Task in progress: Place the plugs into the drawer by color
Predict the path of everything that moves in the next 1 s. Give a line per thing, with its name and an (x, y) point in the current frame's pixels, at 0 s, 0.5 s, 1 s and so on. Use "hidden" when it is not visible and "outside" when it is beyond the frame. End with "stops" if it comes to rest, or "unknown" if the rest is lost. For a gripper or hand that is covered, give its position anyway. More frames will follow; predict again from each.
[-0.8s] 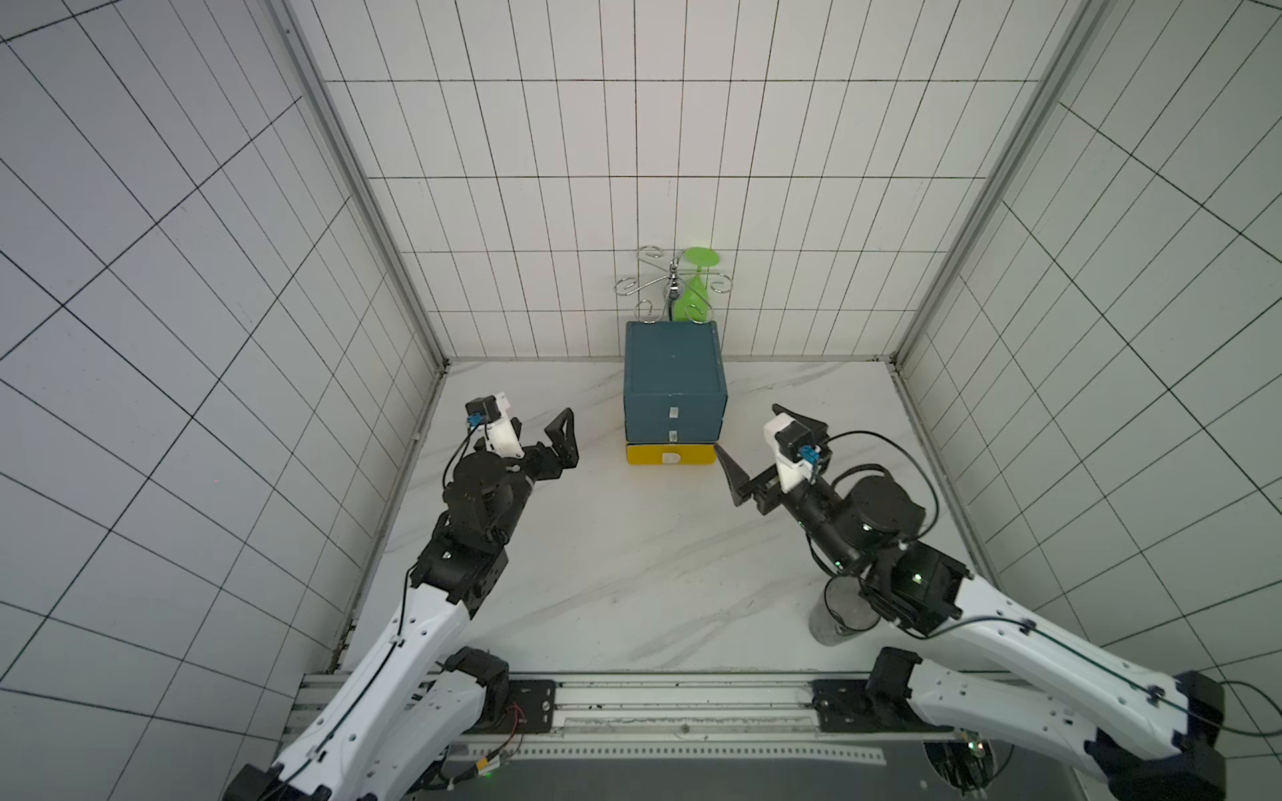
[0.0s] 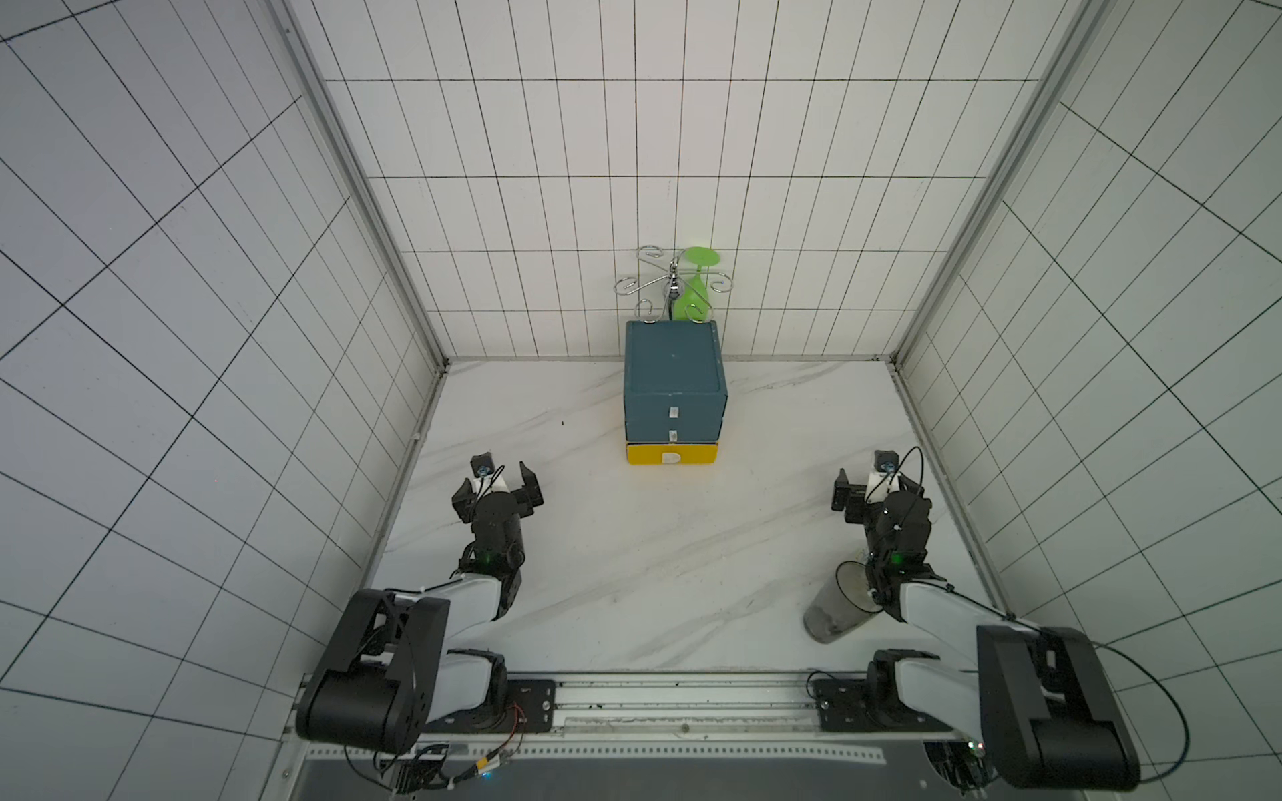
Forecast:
smoky transparent cup: (841, 603) (819, 615) (821, 627)

